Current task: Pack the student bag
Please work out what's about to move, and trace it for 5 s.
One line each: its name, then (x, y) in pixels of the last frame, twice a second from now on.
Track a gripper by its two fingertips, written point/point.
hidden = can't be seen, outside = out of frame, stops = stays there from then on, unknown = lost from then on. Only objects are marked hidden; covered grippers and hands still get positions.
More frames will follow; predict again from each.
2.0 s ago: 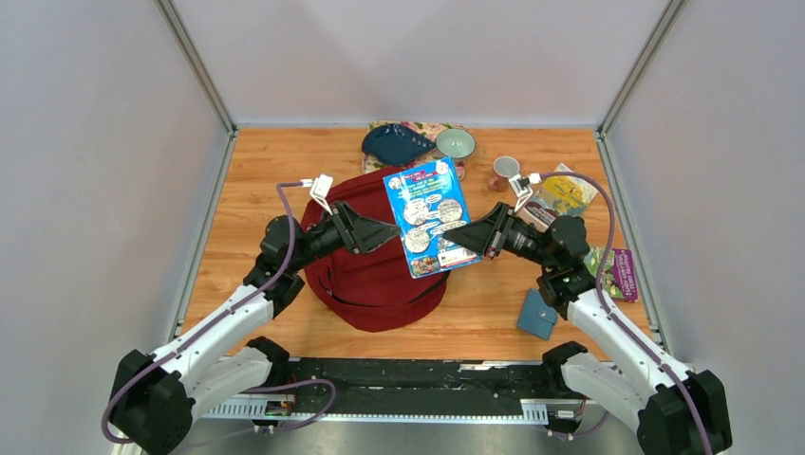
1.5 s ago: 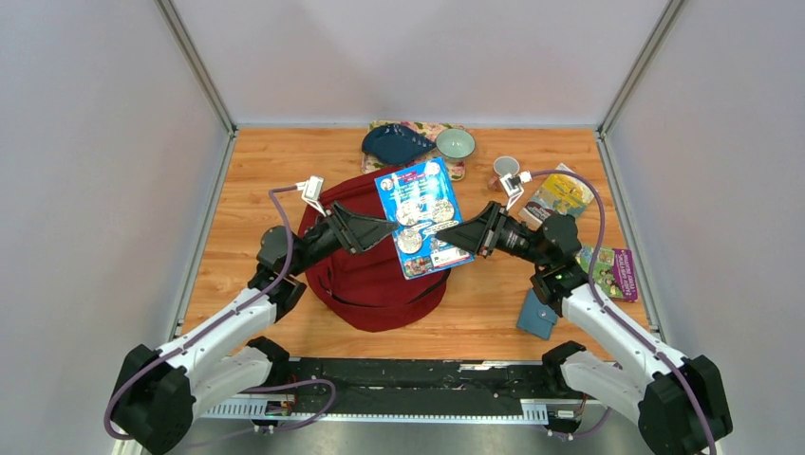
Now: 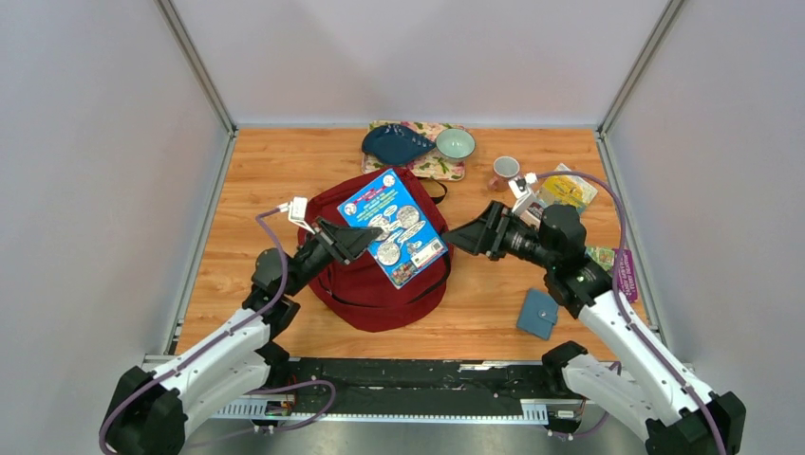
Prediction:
blue illustrated book: (392, 229) (387, 222) (382, 215) (383, 214) (437, 208) (491, 223) (503, 230) (505, 231) (506, 231) (506, 232) (497, 240)
robot's left gripper: (377, 226)/(379, 226) (360, 215)/(362, 215) (363, 214)/(363, 214) (368, 215)/(368, 215) (371, 216)/(387, 220) (401, 259)/(417, 276) (422, 282)/(434, 298) (423, 286)/(431, 296) (424, 288)/(428, 293) (425, 292)/(425, 292) (424, 269)/(424, 269)
robot's right gripper: (442, 235)/(456, 238) (425, 258)/(436, 263) (408, 240)/(416, 246) (399, 234)/(400, 235) (443, 233)/(446, 234) (495, 249)/(501, 252) (502, 254)/(507, 256) stops

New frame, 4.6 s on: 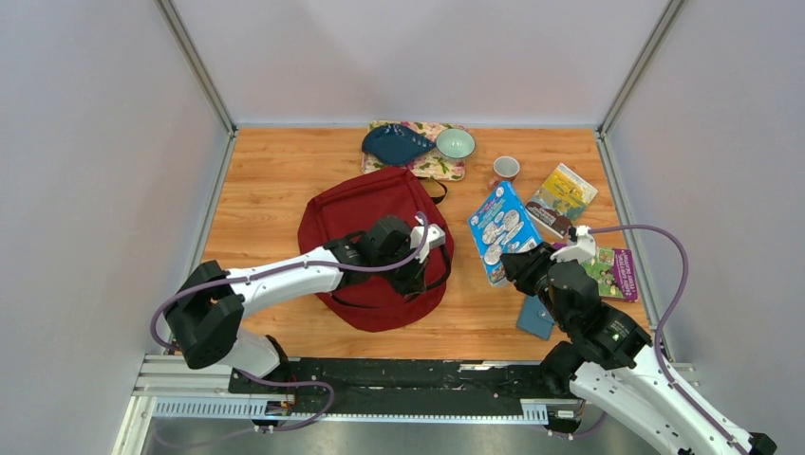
blue illustrated book: (506, 233) (490, 245) (467, 265) (435, 267) (412, 250) hidden hidden hidden hidden hidden hidden
red backpack: (376, 249) (381, 250) (389, 252) (391, 253) (393, 253) (395, 252) (395, 252) (394, 251) (387, 248) stops
robot's left gripper: (425, 290)/(425, 290) (420, 259)/(420, 259) (413, 211)/(413, 211) (414, 210)/(414, 210) (418, 210)/(418, 210) (420, 209)/(420, 209) (416, 214)/(416, 214) (413, 214)/(413, 214) (413, 215)/(413, 215) (411, 226)/(411, 226) (413, 238)/(416, 240)
robot's right gripper: (503, 257)/(509, 259) (498, 261)/(504, 263) (476, 283)/(481, 286) (444, 281)/(448, 285) (417, 253)/(420, 258) (392, 234)/(394, 239) (388, 245)/(401, 257) (402, 263)/(414, 269) (386, 252)/(398, 257) (435, 258)/(455, 262) (467, 250)/(492, 257)

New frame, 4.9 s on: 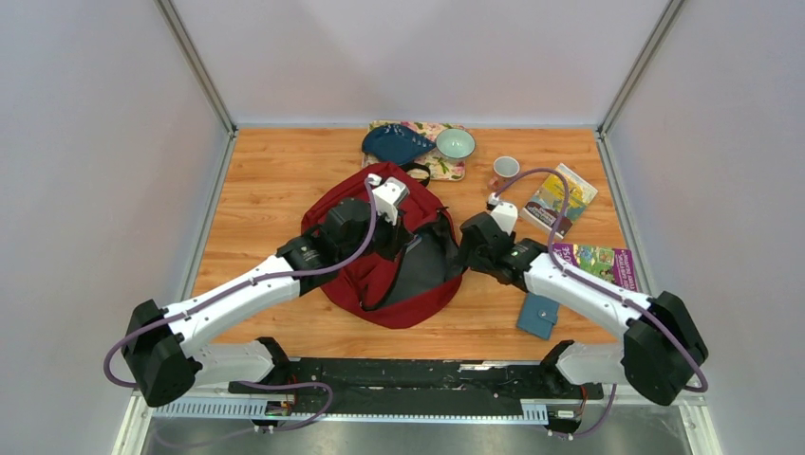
yellow paperback book: (558, 201) (558, 201) (558, 201) (558, 201) (558, 201) (546, 219) (530, 237) (527, 247) stops
robot's left gripper: (413, 236)/(413, 236) (413, 245)/(431, 260) (455, 207)/(472, 225) (479, 216)/(494, 233) (474, 222)/(488, 240) (472, 227)/(487, 242) (478, 253)/(495, 259) (480, 273)/(498, 276) (489, 268)/(504, 269) stops
robot's right gripper: (462, 255)/(486, 260) (527, 227)/(548, 245) (560, 204)/(575, 225) (574, 162)/(592, 180) (569, 162)/(587, 176) (557, 182)/(574, 197) (537, 197)/(553, 212) (535, 211)/(552, 224) stops

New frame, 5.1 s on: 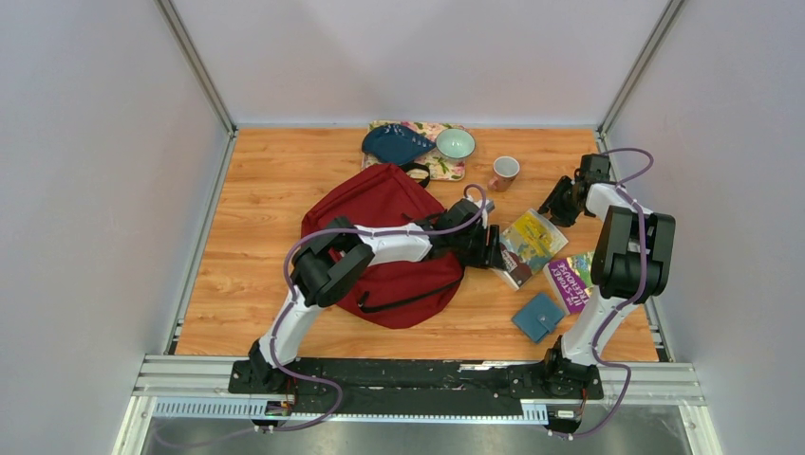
yellow paperback book: (528, 249) (520, 252) (515, 258) (514, 261) (514, 261) (514, 261) (514, 261) (517, 260) (518, 259) (515, 254) (504, 242)
robot's left gripper: (489, 264)/(504, 265) (488, 252)/(504, 251) (496, 237)/(496, 237) (500, 237)/(516, 239) (488, 248)/(503, 253) (488, 252)/(503, 258) (485, 259)/(498, 264) (493, 259)/(500, 261) (495, 259)/(502, 260) (497, 257)/(497, 257) (483, 243)/(483, 243)
robot's right gripper: (538, 212)/(548, 220) (536, 215)/(546, 222) (527, 223)/(535, 230) (526, 214)/(542, 227) (529, 244)/(546, 260) (522, 260)/(538, 277) (516, 263)/(532, 279) (515, 264)/(531, 280) (515, 263)/(532, 279) (515, 261)/(532, 277) (518, 234)/(535, 250)

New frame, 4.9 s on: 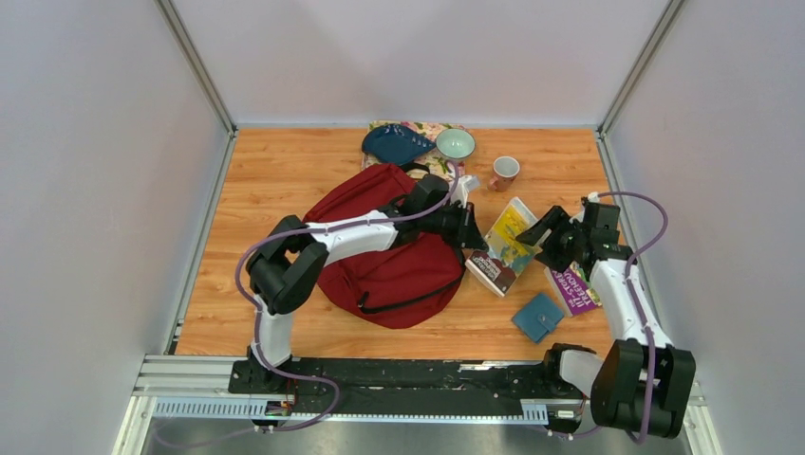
yellow paperback book: (508, 246) (485, 217) (481, 208) (476, 206) (470, 213) (459, 224) (450, 223) (413, 226) (393, 217) stops
robot's left gripper: (486, 246)/(486, 246) (460, 225)/(460, 225) (458, 219)/(458, 219) (447, 218)/(453, 221) (439, 209)/(445, 213) (448, 204)/(448, 208) (449, 205)/(448, 206) (412, 216)/(415, 216) (379, 204)/(382, 203) stops
robot's right gripper: (518, 237)/(535, 254) (503, 223)/(516, 234) (482, 217)/(491, 223) (480, 213)/(481, 214) (475, 219)/(475, 219) (467, 232)/(466, 231) (459, 230)/(459, 229) (463, 225)/(476, 229) (430, 250)/(439, 256) (414, 235)/(419, 242) (408, 228)/(408, 236)

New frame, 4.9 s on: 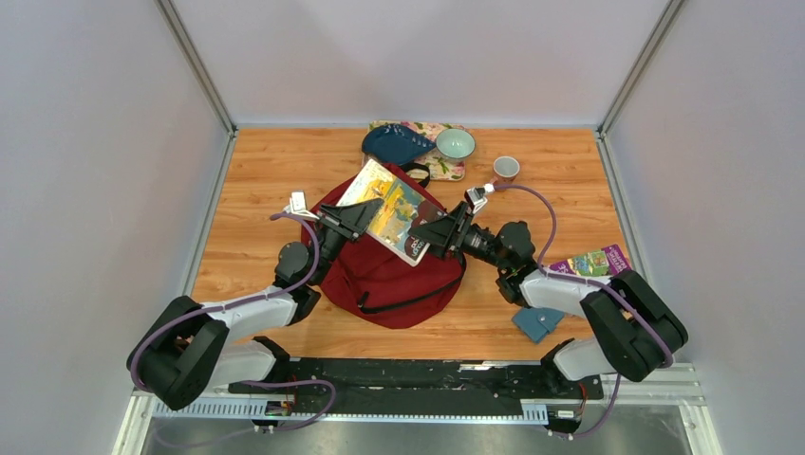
yellow paperback book: (392, 211) (410, 208) (436, 211) (476, 223) (499, 231) stops
robot's left gripper: (380, 200)/(381, 198) (383, 201)/(383, 197) (390, 212)/(407, 214) (414, 268)/(429, 284) (421, 279)/(432, 293) (424, 284)/(431, 292) (429, 290)/(429, 290) (430, 287)/(430, 287) (429, 281)/(436, 291) (428, 292)/(434, 298) (431, 290)/(431, 290)
robot's right gripper: (409, 228)/(409, 237) (408, 230)/(407, 232) (466, 225)/(469, 228) (499, 245)/(504, 248) (495, 249)/(501, 252) stops

